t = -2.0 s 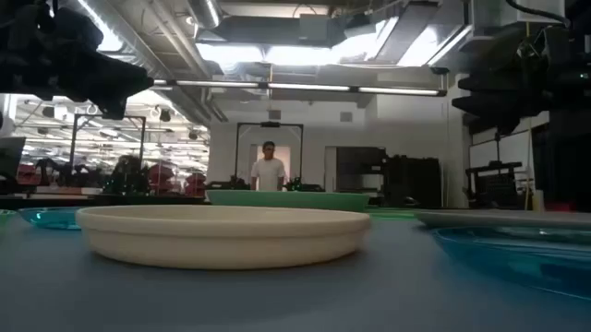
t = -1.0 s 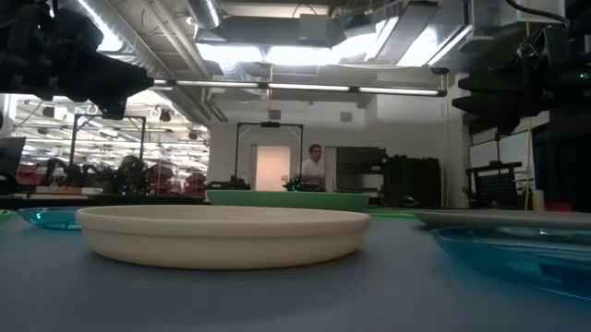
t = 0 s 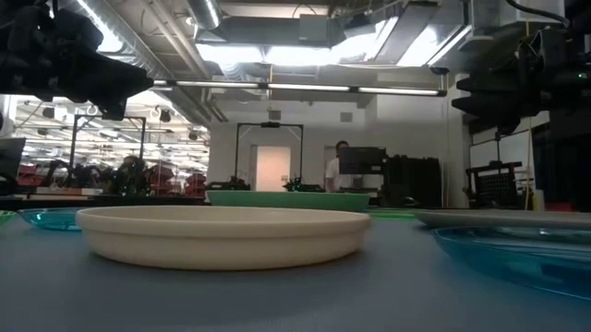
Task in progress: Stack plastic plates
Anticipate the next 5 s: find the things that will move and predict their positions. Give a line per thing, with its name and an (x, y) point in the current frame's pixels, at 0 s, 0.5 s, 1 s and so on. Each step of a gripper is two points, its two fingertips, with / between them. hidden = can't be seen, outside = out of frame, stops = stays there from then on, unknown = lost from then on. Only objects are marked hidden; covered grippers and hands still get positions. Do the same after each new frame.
robot's right gripper: (457, 91)/(453, 107) (457, 88)/(453, 107) (454, 65)/(451, 85) (424, 68)/(430, 83) (380, 85)/(392, 95) (345, 118)/(358, 126) (340, 153)/(353, 160) (338, 183)/(351, 189) (337, 195)/(350, 202) (345, 202)/(358, 209) (346, 202)/(357, 210)

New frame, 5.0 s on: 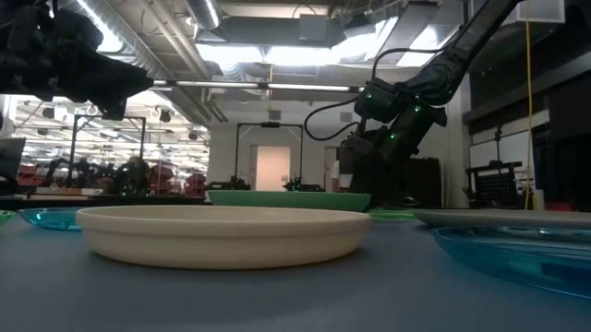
opaque green plate: (289, 205) (292, 205) (317, 206) (312, 206) (312, 187) (327, 122) (412, 87) (506, 80) (530, 176) (522, 183) (520, 189)
robot's right gripper: (346, 202)/(357, 210) (347, 203)/(353, 207) (350, 204)/(350, 205) (344, 199)/(344, 199) (339, 192)/(339, 192) (349, 149)/(349, 149) (402, 129)/(402, 129) (454, 122)/(454, 122) (482, 155)/(482, 155) (475, 168)/(475, 168) (477, 175)/(477, 175)

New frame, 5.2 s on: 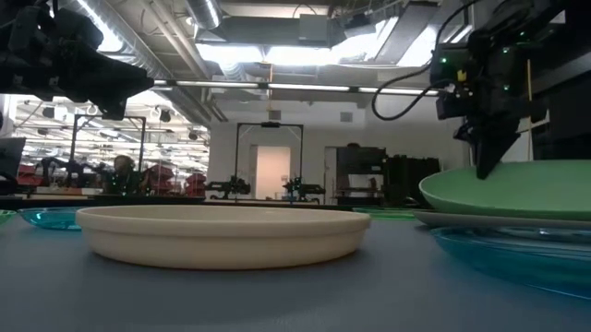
opaque green plate: (521, 191) (521, 200) (521, 206) stops
robot's left gripper: (151, 82)/(145, 75) (151, 82)/(145, 75) (158, 85)/(155, 79) (163, 82)/(162, 76) (174, 93)/(175, 88) (194, 87)/(196, 82) (215, 102)/(218, 98) (215, 137)/(220, 136) (194, 180)/(199, 180) (185, 199)/(190, 200) (183, 200)/(189, 201)

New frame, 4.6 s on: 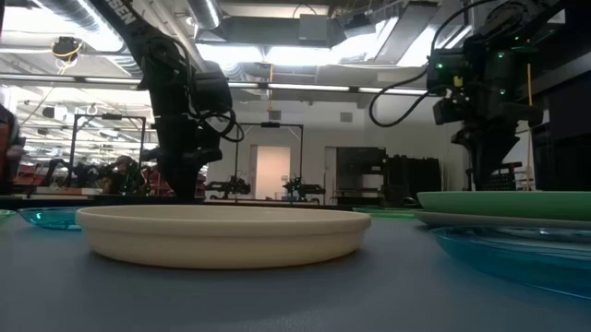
black plate: (151, 203) (151, 203) (151, 203) (151, 203) (151, 203) (157, 203) (181, 201) (241, 169) (271, 155) (293, 134) (316, 113)
robot's left gripper: (185, 199)/(190, 200) (183, 200)/(188, 201) (174, 201)/(179, 203) (170, 210)/(174, 213) (173, 210)/(175, 211) (178, 210)/(179, 211) (199, 207)/(199, 208) (259, 158)/(259, 158) (285, 140)/(285, 140) (311, 115)/(311, 115) (331, 89)/(331, 89)
robot's right gripper: (479, 183)/(475, 184) (472, 182)/(469, 183) (472, 182)/(469, 183) (472, 182)/(469, 183) (472, 182)/(469, 183) (465, 181)/(463, 181) (416, 162)/(417, 163) (389, 141)/(396, 149) (368, 113)/(378, 130) (367, 112)/(376, 128) (368, 95)/(376, 110)

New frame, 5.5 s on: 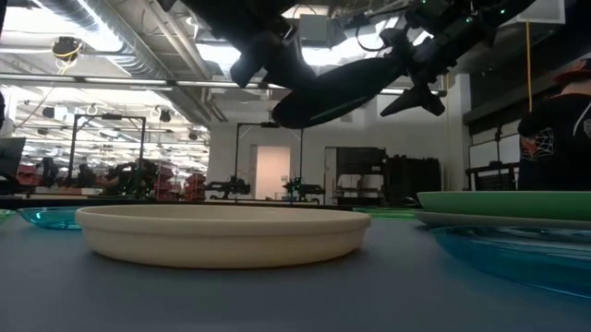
black plate: (338, 92) (334, 93) (330, 94) (329, 96) (329, 96) (332, 95) (336, 94) (341, 94) (352, 107) (404, 129) (465, 152)
robot's left gripper: (324, 93)/(324, 93) (319, 97)/(319, 98) (318, 97)/(318, 98) (316, 103)/(316, 103) (322, 96)/(322, 97) (322, 96)/(322, 97) (322, 96)/(322, 97) (330, 83)/(328, 90) (347, 46)/(346, 53) (351, 35)/(351, 39) (353, 34)/(354, 36)
robot's right gripper: (370, 96)/(382, 114) (360, 83)/(370, 103) (364, 87)/(375, 108) (366, 87)/(377, 108) (366, 87)/(376, 108) (368, 91)/(374, 104) (370, 97)/(372, 100) (372, 102)/(372, 103) (379, 110)/(379, 111) (417, 126)/(417, 127) (478, 143)/(478, 143)

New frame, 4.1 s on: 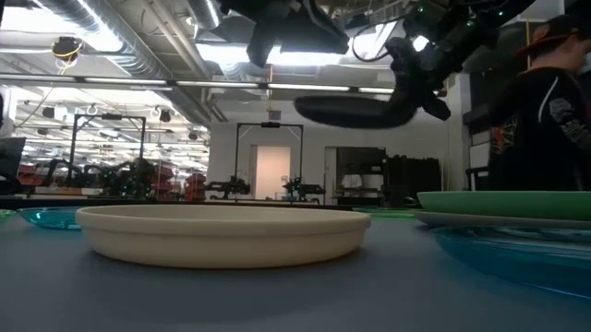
black plate: (355, 111) (416, 134) (477, 157) (526, 176) (523, 177) (520, 179) (518, 180) hidden hidden hidden hidden
robot's left gripper: (348, 42)/(347, 49) (353, 33)/(353, 36) (353, 34)/(354, 36) (353, 34)/(354, 36) (353, 34)/(354, 36) (351, 40)/(351, 41) (351, 40)/(351, 41) (348, 45)/(350, 46) (328, 83)/(330, 82) (287, 129)/(291, 127) (267, 142)/(270, 139)
robot's right gripper: (385, 116)/(385, 117) (433, 130)/(433, 131) (484, 147)/(483, 148) (499, 180)/(499, 180) (497, 183)/(496, 184) (497, 184)/(496, 184) (494, 186)/(493, 186) stops

